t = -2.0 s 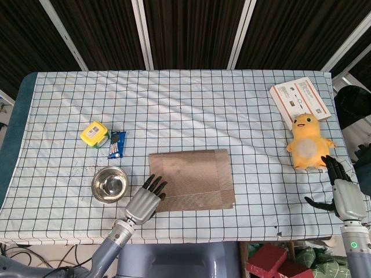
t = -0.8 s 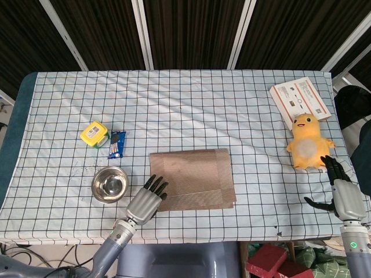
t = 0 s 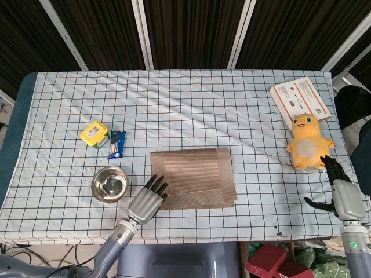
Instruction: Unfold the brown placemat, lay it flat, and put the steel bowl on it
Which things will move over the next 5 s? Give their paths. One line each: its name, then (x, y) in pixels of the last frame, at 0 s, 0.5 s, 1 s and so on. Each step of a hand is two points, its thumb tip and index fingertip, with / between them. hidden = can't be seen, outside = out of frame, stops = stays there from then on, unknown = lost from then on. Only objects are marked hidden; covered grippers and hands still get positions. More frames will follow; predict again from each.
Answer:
brown placemat: (194, 178) (194, 178) (194, 178) (194, 179) (193, 179) (191, 168) (187, 160) (187, 156) stops
left robot hand: (161, 203)/(167, 195) (161, 202)/(166, 195) (162, 201)/(167, 195) (167, 195)/(170, 190) (159, 168)/(160, 160) (146, 137)/(146, 130) (136, 124)/(134, 109) (127, 130)/(120, 95) (89, 159)/(80, 118) (54, 191)/(42, 148) (53, 189)/(39, 146)
right robot hand: (304, 197)/(321, 156) (304, 197)/(321, 156) (304, 197)/(321, 156) (304, 197)/(322, 156) (307, 196)/(324, 156) (307, 196)/(325, 156) (308, 196)/(326, 156) (308, 196)/(325, 156) (308, 197)/(324, 156) (305, 197)/(319, 156) (274, 195)/(275, 153)

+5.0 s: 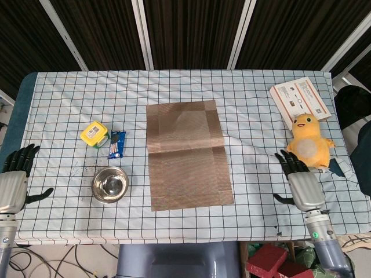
right robot hand: (274, 195)/(275, 153) (238, 197)/(232, 163) (236, 204)/(227, 172) (233, 205)/(224, 174) (231, 204)/(222, 174) (229, 201)/(221, 174) (228, 199)/(220, 175) (224, 200)/(217, 178) (222, 199)/(220, 189) (222, 196)/(221, 192) (225, 202)/(223, 198)

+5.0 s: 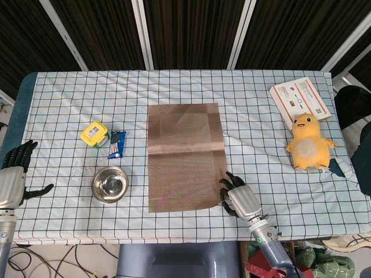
brown placemat: (187, 158) (197, 166) (204, 159) (215, 146) (220, 142) stops
left robot hand: (53, 185)/(38, 142) (54, 185)/(38, 142) (54, 185)/(37, 142) (52, 185)/(36, 143) (55, 185)/(40, 143) (58, 185)/(45, 143) (72, 174)/(67, 132) (113, 161)/(124, 122) (130, 158)/(143, 130) (146, 150)/(160, 129) (156, 147)/(168, 123)
right robot hand: (223, 202)/(222, 199) (245, 199)/(244, 195) (258, 164)/(257, 159) (265, 127)/(262, 119) (276, 130)/(275, 108) (300, 166)/(306, 126) (320, 189)/(339, 147) (317, 191)/(336, 150) (316, 189)/(337, 149) stops

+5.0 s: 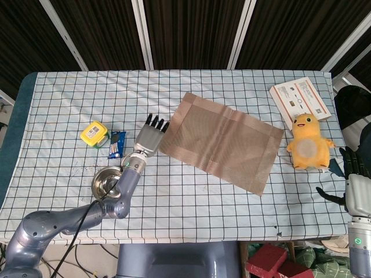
brown placemat: (220, 142) (220, 142) (220, 142) (220, 142) (220, 143) (217, 143) (214, 147) (209, 158) (202, 173) (202, 177) (198, 180)
left robot hand: (157, 147)/(169, 122) (161, 147)/(173, 124) (165, 148)/(177, 125) (167, 148)/(179, 129) (166, 147)/(176, 133) (164, 146)/(173, 134) (163, 152)/(171, 141) (162, 172)/(171, 162) (160, 196)/(169, 187) (160, 204)/(169, 195) (155, 206)/(164, 196)

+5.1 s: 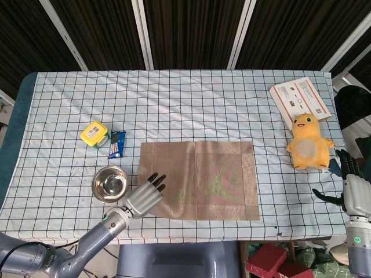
steel bowl: (110, 185) (110, 185) (110, 185) (110, 184) (111, 184) (117, 179) (129, 170) (152, 161) (181, 173) (185, 180) (184, 180)
left robot hand: (154, 206)/(163, 196) (154, 209)/(169, 192) (134, 211)/(152, 187) (101, 211)/(113, 185) (98, 206)/(105, 184) (109, 198)/(113, 182) (121, 187)/(126, 177) (145, 177)/(151, 170) (172, 187)/(179, 175) (168, 192)/(180, 170) (111, 187)/(118, 153)

